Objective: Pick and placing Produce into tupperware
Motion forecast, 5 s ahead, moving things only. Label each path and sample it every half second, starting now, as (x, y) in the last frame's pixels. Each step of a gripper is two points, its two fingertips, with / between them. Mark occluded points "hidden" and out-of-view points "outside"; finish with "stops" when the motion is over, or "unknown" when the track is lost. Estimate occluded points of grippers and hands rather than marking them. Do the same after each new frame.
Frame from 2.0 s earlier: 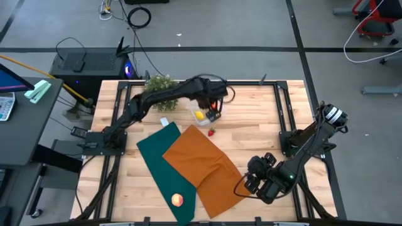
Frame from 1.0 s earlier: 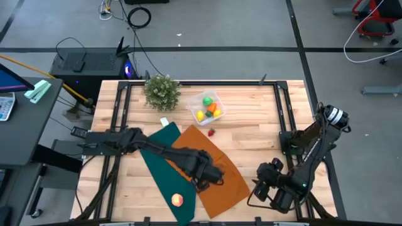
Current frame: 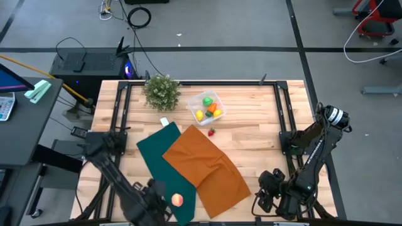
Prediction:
robot's left gripper: (152, 196)/(161, 202) (174, 192)/(186, 195) (170, 198)/(187, 202) (168, 200)/(185, 205) (170, 200)/(186, 204) (169, 199)/(186, 204) (171, 199)/(184, 203) (172, 199)/(183, 203) (174, 201)/(185, 204) (179, 197)/(190, 201) (191, 186)/(201, 190)

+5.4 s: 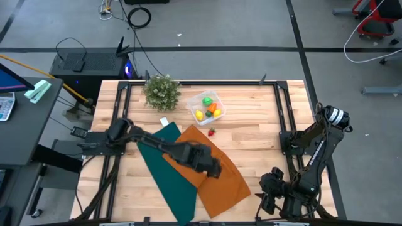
robot's left gripper: (203, 168)/(213, 171) (222, 139)/(231, 142) (218, 108)/(227, 110) (206, 95)/(215, 98) (199, 86)/(206, 91) (194, 93)/(199, 100) (201, 100)/(205, 108) (200, 100)/(204, 108) (201, 100)/(205, 108) (201, 102)/(205, 110) (202, 104)/(205, 112)
robot's right gripper: (256, 194)/(259, 184) (259, 198)/(262, 189) (263, 201)/(265, 191) (256, 189)/(260, 180) (244, 175)/(250, 169) (237, 171)/(244, 166) stops

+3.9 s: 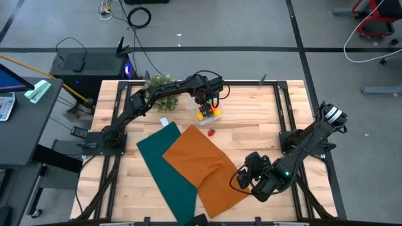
robot's left gripper: (202, 100)/(205, 108) (201, 101)/(205, 110) (202, 103)/(206, 111) (202, 105)/(206, 113) (201, 102)/(206, 112) (203, 98)/(210, 107) (210, 119)/(217, 128) (213, 131)/(223, 138) (211, 136)/(221, 140) (208, 135)/(220, 137) (206, 134)/(219, 136)
robot's right gripper: (237, 171)/(244, 166) (237, 171)/(244, 166) (237, 171)/(244, 166) (237, 171)/(244, 166) (237, 171)/(244, 166) (238, 173)/(245, 168) (247, 182)/(254, 177) (258, 191)/(263, 184) (265, 196)/(269, 188) stops

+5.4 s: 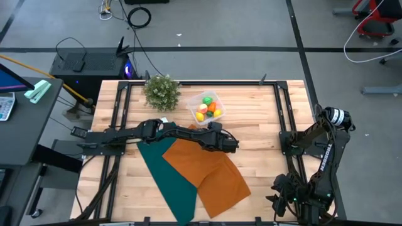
robot's left gripper: (210, 131)/(222, 134) (209, 129)/(221, 132) (209, 132)/(221, 134) (212, 133)/(218, 134) (213, 134)/(218, 135) (217, 135)/(223, 137) (219, 113)/(226, 115) (210, 99)/(215, 101) (204, 88)/(209, 90) (202, 95)/(206, 99) (202, 105)/(205, 109)
robot's right gripper: (266, 197)/(270, 189) (266, 197)/(271, 189) (266, 197)/(271, 189) (266, 197)/(271, 189) (266, 196)/(271, 188) (266, 195)/(271, 187) (266, 195)/(270, 187) (262, 191)/(267, 184) (255, 185)/(261, 179) (252, 181)/(258, 175) (250, 179)/(256, 174)

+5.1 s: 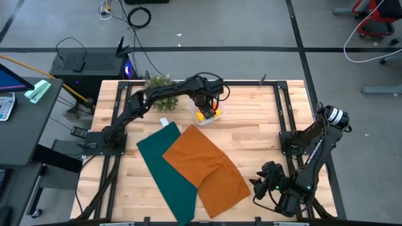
robot's left gripper: (202, 106)/(205, 110) (204, 109)/(207, 114) (205, 110)/(208, 114) (205, 110)/(208, 115) (205, 110)/(209, 115) (205, 109)/(209, 115) (204, 105)/(209, 113) (213, 106)/(214, 107) (246, 119)/(246, 119) (244, 146)/(244, 146) (237, 178)/(237, 178)
robot's right gripper: (250, 179)/(256, 174) (249, 179)/(255, 173) (248, 178)/(255, 173) (248, 178)/(255, 173) (248, 178)/(255, 173) (248, 178)/(255, 173) (248, 178)/(255, 173) (248, 178)/(254, 173) (252, 181)/(257, 176) (253, 173)/(253, 172) (259, 148)/(259, 148)

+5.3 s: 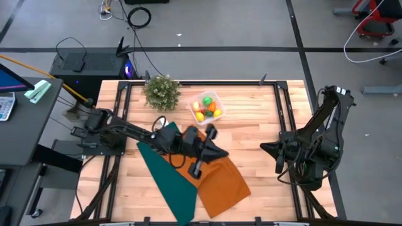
robot's left gripper: (227, 156)/(227, 156) (191, 130)/(191, 130) (176, 120)/(176, 120) (172, 111)/(172, 111) (159, 103)/(159, 103) (146, 103)/(146, 103) (134, 104)/(134, 104) (131, 104)/(131, 104) (130, 103)/(130, 103) (113, 96)/(113, 96) (117, 99)/(117, 99)
robot's right gripper: (260, 145)/(260, 145) (263, 138)/(263, 138) (263, 130)/(263, 130) (265, 122)/(265, 122) (265, 122)/(265, 122) (264, 120)/(264, 120) (264, 117)/(264, 117) stops

